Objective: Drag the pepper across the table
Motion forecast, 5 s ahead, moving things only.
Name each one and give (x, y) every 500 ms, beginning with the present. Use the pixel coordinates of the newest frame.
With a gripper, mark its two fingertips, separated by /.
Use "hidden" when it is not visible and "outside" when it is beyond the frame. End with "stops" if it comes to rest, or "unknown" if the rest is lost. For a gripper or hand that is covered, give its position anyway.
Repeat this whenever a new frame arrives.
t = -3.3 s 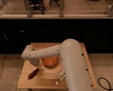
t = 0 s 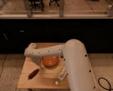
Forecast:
robot's right gripper: (42, 66)/(37, 65) (44, 68)/(34, 65) (44, 68)/(34, 65) (44, 68)/(34, 65) (44, 68)/(33, 65) (43, 69)/(32, 65) (41, 70)/(31, 67) (40, 72)/(30, 69) (39, 73)/(29, 69) (38, 74)/(28, 70) (36, 74)/(29, 71)

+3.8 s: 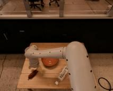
dark red pepper: (34, 74) (34, 74) (34, 74) (33, 74) (33, 74) (33, 74) (34, 74) (35, 73) (36, 71) (38, 70) (40, 68)
robot's right gripper: (40, 73)/(29, 69) (39, 74)/(28, 70) (38, 74)/(28, 71) (34, 73)/(31, 72) (33, 73)/(32, 73) (33, 72)/(32, 72) (34, 72)/(33, 72) (34, 72)/(34, 71) (36, 70)/(36, 69) (38, 68)/(37, 68) (40, 67)/(39, 66)

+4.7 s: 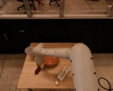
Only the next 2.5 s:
dark red pepper: (39, 69) (40, 68) (40, 67) (41, 67) (42, 67) (43, 67)
orange bowl: (50, 60) (50, 60) (50, 60) (51, 59) (51, 58) (52, 58)
robot's right gripper: (39, 67)/(38, 67) (40, 67)/(39, 66) (40, 67)/(40, 66) (41, 67)/(41, 66) (42, 66)/(41, 66) (43, 66)/(43, 66)

